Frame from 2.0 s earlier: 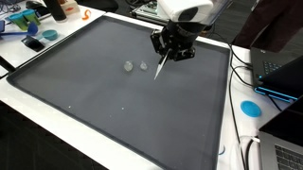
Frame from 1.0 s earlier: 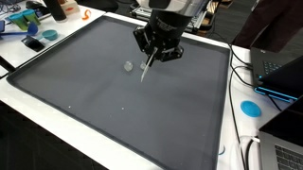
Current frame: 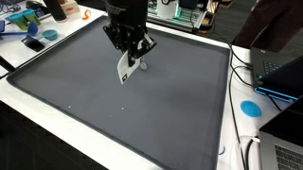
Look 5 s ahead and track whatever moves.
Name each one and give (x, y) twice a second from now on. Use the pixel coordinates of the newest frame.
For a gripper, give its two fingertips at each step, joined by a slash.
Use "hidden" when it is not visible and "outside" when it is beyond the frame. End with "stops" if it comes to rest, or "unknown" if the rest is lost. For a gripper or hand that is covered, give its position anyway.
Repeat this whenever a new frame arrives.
white plastic scraper: (129, 64) (122, 58) (118, 51) (123, 42) (128, 34) (130, 28) (130, 19) (132, 11) (137, 5) (141, 1) (141, 0)
gripper: (129, 64)/(130, 65) (121, 58)/(122, 58) (116, 53)/(117, 53) (122, 44)/(123, 44) (127, 35)/(128, 36) (130, 29)/(130, 29) (128, 20)/(129, 21) (128, 11)/(129, 12) (134, 4)/(135, 4) outside outside

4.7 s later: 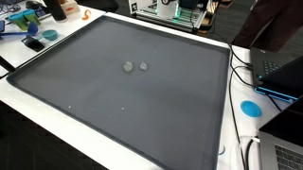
white plastic scraper: (141, 0) (141, 0) (139, 5) (137, 21) (129, 37) (123, 51) (118, 57) (116, 60) (118, 63) (120, 63) (120, 62)
gripper: outside outside (137, 2)/(137, 3) (135, 23)/(136, 24) (126, 40)/(126, 40) (122, 53)/(123, 54) (116, 58)/(117, 59) (115, 62)/(115, 62) (116, 64)/(116, 65) (118, 65)/(119, 65) (118, 64)/(119, 64)

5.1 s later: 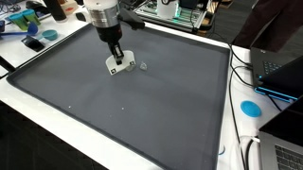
white plastic scraper: (120, 62) (122, 61) (122, 62) (124, 61) (126, 59) (128, 58) (129, 58) (130, 58) (130, 58) (128, 59) (127, 59)
gripper: (119, 63)/(119, 64) (121, 62)/(121, 63) (121, 63)/(121, 63) (122, 62)/(122, 63) (125, 60)/(126, 61) (127, 59)/(127, 59) (129, 58)/(129, 59) (130, 58)/(130, 58) (129, 59)/(130, 59) (127, 61)/(127, 62) (126, 60)/(126, 61)

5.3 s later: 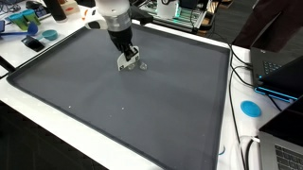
white plastic scraper: (128, 58) (130, 57) (130, 55) (131, 53) (132, 51) (133, 48) (133, 45) (131, 41) (131, 39) (132, 39) (137, 36)
gripper: (127, 60)/(128, 60) (129, 58)/(129, 58) (129, 56)/(129, 57) (130, 54)/(130, 55) (130, 51)/(131, 51) (132, 46)/(133, 47) (132, 46)/(133, 46) (130, 40)/(130, 41) (130, 39)/(131, 39) (130, 39)/(131, 39) (137, 36)/(138, 36)

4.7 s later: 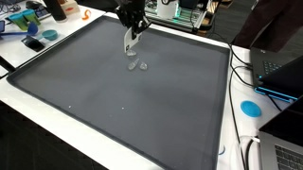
white plastic scraper: (133, 38) (139, 35) (146, 32) (152, 32) (155, 35) (156, 39) (156, 42) (156, 42) (156, 40) (157, 35) (156, 31)
gripper: (132, 38)/(133, 38) (140, 34)/(141, 35) (146, 30)/(147, 30) (150, 31)/(151, 31) (154, 36)/(155, 37) (154, 40)/(155, 40) (156, 42)/(157, 43) (155, 43)/(156, 44) (155, 43)/(156, 43) (157, 36)/(158, 36) (157, 31)/(158, 31)

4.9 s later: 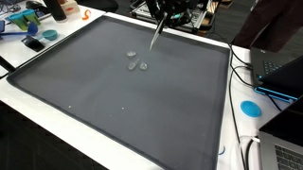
white plastic scraper: (158, 32) (145, 27) (132, 22) (121, 17) (117, 16) (115, 15) (114, 15) (113, 18) (115, 21) (119, 23) (125, 23)
gripper: (157, 31)/(158, 32) (151, 29)/(152, 30) (133, 22)/(134, 22) (119, 17)/(120, 17) (116, 16)/(117, 16) (115, 15)/(116, 15) (114, 16)/(115, 16) (113, 18)/(113, 18) (115, 22)/(116, 22) (120, 23)/(121, 23) (123, 23)/(124, 23)

